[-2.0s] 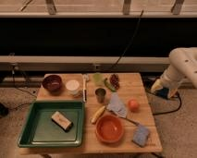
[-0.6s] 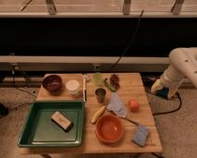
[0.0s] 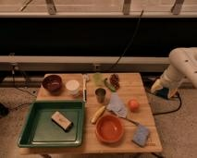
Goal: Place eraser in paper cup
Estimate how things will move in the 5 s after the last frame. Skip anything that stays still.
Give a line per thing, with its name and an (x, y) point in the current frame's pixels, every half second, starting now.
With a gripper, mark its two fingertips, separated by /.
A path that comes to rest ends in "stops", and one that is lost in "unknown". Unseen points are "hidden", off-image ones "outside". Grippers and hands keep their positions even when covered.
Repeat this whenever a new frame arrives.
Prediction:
robot's right gripper: (169, 99)/(150, 94) (169, 99)/(150, 94) (165, 100)/(147, 95) (145, 99)/(127, 98) (125, 100)/(108, 103) (107, 103)/(92, 110) (107, 103)/(92, 111) (106, 103)/(91, 111) (89, 103)/(74, 112) (75, 108)/(61, 119) (76, 113)/(61, 124)

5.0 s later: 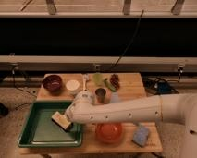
black and white eraser: (62, 121) (62, 121) (62, 121) (62, 121) (62, 121) (62, 121) (64, 117) (73, 109) (84, 99) (84, 91) (80, 85)
robot's right gripper: (76, 113)/(61, 124) (72, 116)/(58, 128) (69, 117)/(55, 130) (68, 118)/(55, 130) (70, 118)/(57, 131) (69, 122)/(60, 130) (67, 123)/(66, 124) (76, 115)/(75, 116) (87, 105)/(86, 106) (87, 95)/(86, 95) (83, 90)/(82, 91)

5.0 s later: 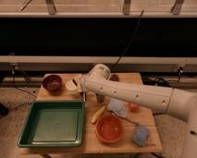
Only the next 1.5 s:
black and white eraser: (80, 85) (77, 84) (75, 84) (72, 84)
robot's right gripper: (83, 90)/(82, 91) (78, 86)/(75, 87) (80, 84)/(68, 90) (82, 83)/(65, 92)

